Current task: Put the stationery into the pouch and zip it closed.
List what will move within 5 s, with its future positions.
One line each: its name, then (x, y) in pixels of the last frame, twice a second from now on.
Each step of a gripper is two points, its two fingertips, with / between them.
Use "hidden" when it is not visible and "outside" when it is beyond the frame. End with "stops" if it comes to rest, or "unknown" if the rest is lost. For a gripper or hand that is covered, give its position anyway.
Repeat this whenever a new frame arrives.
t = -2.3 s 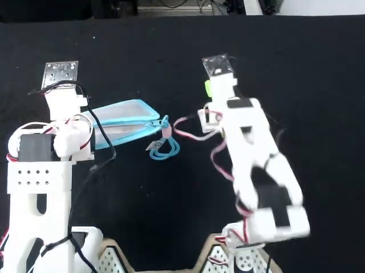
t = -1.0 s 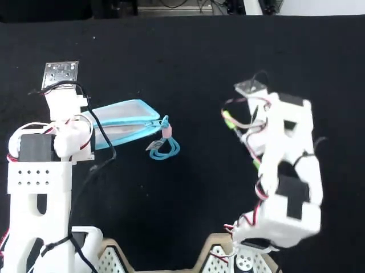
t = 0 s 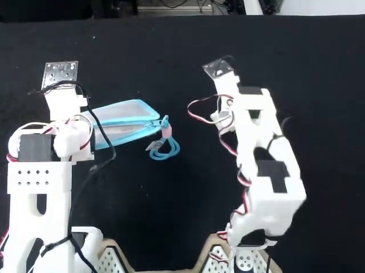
green capped marker: hidden (244, 150) (228, 122) (192, 130) (161, 130) (149, 121) (143, 124) (129, 120) (123, 127) (118, 127) (114, 126)
right gripper: (234, 131)/(246, 125) (233, 136)/(242, 130) (220, 117)/(230, 111) (181, 128)/(194, 117) (149, 130)/(164, 115) (137, 122)/(152, 109) (132, 125)/(146, 111) (117, 117)/(130, 105) (119, 129)/(130, 118) (146, 134)/(161, 119) (164, 135)/(181, 118)

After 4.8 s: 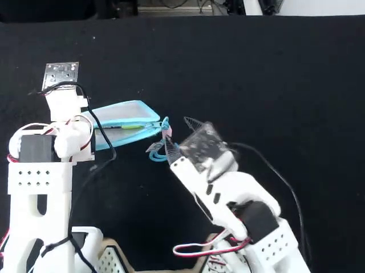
right gripper: (166, 135)/(184, 117) (162, 135)/(177, 119) (158, 135)/(170, 121) (158, 137)/(169, 124) (162, 139)/(171, 128) (160, 141)/(169, 130) (154, 143)/(164, 130) (149, 145)/(161, 130) (150, 144)/(164, 129) (150, 144)/(162, 132) (152, 142)/(160, 135)

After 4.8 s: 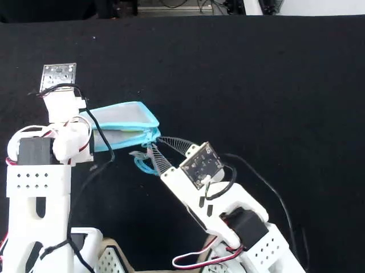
blue mesh zipper pouch: (117, 126) (119, 126) (119, 126) (119, 125) (119, 125) (119, 125) (119, 125) (120, 123) (114, 115) (112, 109) (124, 126)
green capped marker: (113, 129) (114, 128) (114, 128) (114, 126) (114, 126) (114, 127) (115, 127) (117, 125) (113, 118) (109, 113) hidden
left gripper: (79, 128)/(82, 128) (80, 128)/(83, 128) (80, 128)/(83, 128) (80, 128)/(83, 128) (80, 128)/(83, 128) (80, 128)/(83, 128) (79, 127)/(87, 128) (77, 126)/(96, 128) (60, 103)/(87, 106) (47, 84)/(75, 84) (47, 89)/(76, 88)
right gripper: (151, 143)/(157, 138) (155, 139)/(164, 130) (146, 142)/(161, 125) (155, 134)/(169, 120) (158, 133)/(164, 128) (160, 136)/(165, 132) (159, 132)/(164, 128) (154, 118)/(159, 113) (146, 99)/(151, 94) (141, 86)/(146, 82) (138, 77)/(143, 73)

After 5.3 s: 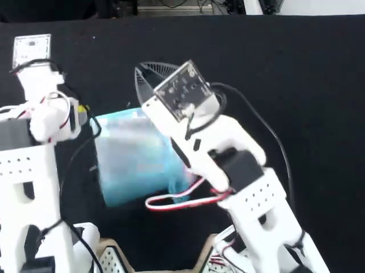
blue mesh zipper pouch: (139, 154) (141, 174) (141, 174) (141, 174) (141, 174) (140, 174) (141, 172) (144, 169) stops
pink eraser: (123, 133) (138, 135) (138, 135) (138, 135) (138, 135) (138, 135) (138, 134) stops
left gripper: (57, 108)/(87, 108) (68, 124)/(96, 126) (71, 128)/(98, 130) (73, 132)/(99, 134) (73, 133)/(100, 135) (74, 135)/(101, 137) (74, 135)/(101, 138) (74, 135)/(101, 138) (69, 136)/(96, 137) (62, 138)/(88, 138) (64, 140)/(90, 141)
right gripper: (136, 68)/(140, 63) (167, 108)/(178, 100) (179, 151)/(193, 142) (188, 184)/(204, 175) (189, 180)/(201, 173) (189, 176)/(199, 170) (197, 164)/(205, 159) (208, 156)/(214, 148) (206, 170)/(206, 155) (201, 177)/(199, 160) (202, 179)/(198, 163)

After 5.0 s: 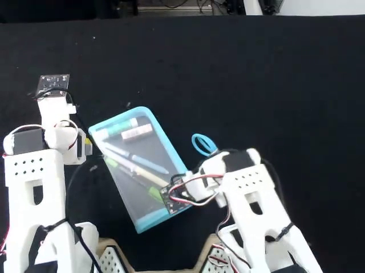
blue mesh zipper pouch: (144, 169) (144, 169) (144, 169) (144, 169) (144, 169) (144, 169) (144, 169) (143, 169) (139, 153) (133, 138) (127, 120)
green capped marker: (138, 181) (138, 181) (138, 181) (138, 181) (138, 181) (138, 181) (138, 181) (137, 180) (134, 162) (124, 142) (125, 135)
green and white glue stick: (117, 129) (117, 129) (117, 129) (117, 129) (117, 129) (117, 129) (117, 129) (116, 128) (107, 122) (102, 116) hidden
pink eraser: (137, 132) (137, 132) (137, 132) (137, 132) (137, 132) (137, 132) (137, 132) (136, 132) (127, 120) (118, 112) hidden
white pen: (137, 169) (137, 169) (137, 169) (137, 169) (137, 169) (137, 169) (137, 169) (136, 168) (134, 151) (125, 131) hidden
light blue pen: (136, 159) (136, 159) (136, 159) (136, 159) (136, 159) (136, 159) (136, 159) (135, 158) (130, 143) (125, 125) hidden
left gripper: (64, 140)/(90, 141) (64, 140)/(90, 141) (64, 140)/(90, 141) (64, 140)/(90, 141) (64, 140)/(90, 141) (64, 140)/(90, 141) (64, 140)/(90, 141) (64, 140)/(90, 141) (64, 140)/(90, 141) (63, 127)/(90, 127) (81, 123)/(108, 126)
right gripper: (202, 179)/(198, 163) (201, 186)/(199, 169) (199, 189)/(199, 171) (195, 193)/(195, 172) (192, 193)/(194, 172) (190, 191)/(197, 172) (188, 187)/(197, 171) (187, 184)/(192, 176) (189, 158)/(193, 152) (176, 125)/(180, 120) (164, 98)/(168, 93)

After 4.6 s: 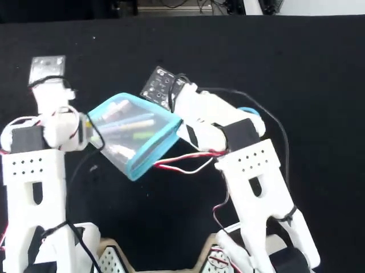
blue mesh zipper pouch: (132, 135) (126, 116) (130, 103) (159, 122) (141, 177) (129, 188) (123, 195) (124, 197) (123, 199) (124, 202) (127, 201)
green capped marker: (122, 138) (125, 134) (128, 130) hidden hidden hidden (149, 204) (150, 201) (150, 192) (153, 192) (158, 192)
green and white glue stick: (102, 115) hidden hidden hidden hidden hidden (127, 159) (126, 159) (124, 160) (125, 162) (131, 161)
pink eraser: (116, 110) hidden hidden hidden hidden hidden (134, 188) (135, 187) (135, 187) (137, 188) (142, 187)
white pen: (123, 127) hidden hidden hidden hidden hidden (142, 197) (143, 195) (143, 190) (144, 190) (149, 188)
left gripper: (63, 124)/(90, 124) (86, 123)/(113, 126) (103, 121)/(130, 126) (88, 114)/(119, 118) (58, 113)/(93, 115) (71, 129)/(98, 132) (79, 140)/(102, 144) (77, 144)/(98, 146) (62, 148)/(81, 143) (69, 151)/(87, 147) (84, 146)/(102, 147)
right gripper: (172, 118)/(176, 113) (161, 93)/(166, 88) (151, 73)/(155, 67) (139, 79)/(144, 73) (131, 107)/(135, 99) (156, 149)/(162, 135) (169, 189)/(174, 171) (164, 221)/(164, 202) (159, 230)/(156, 210) stops

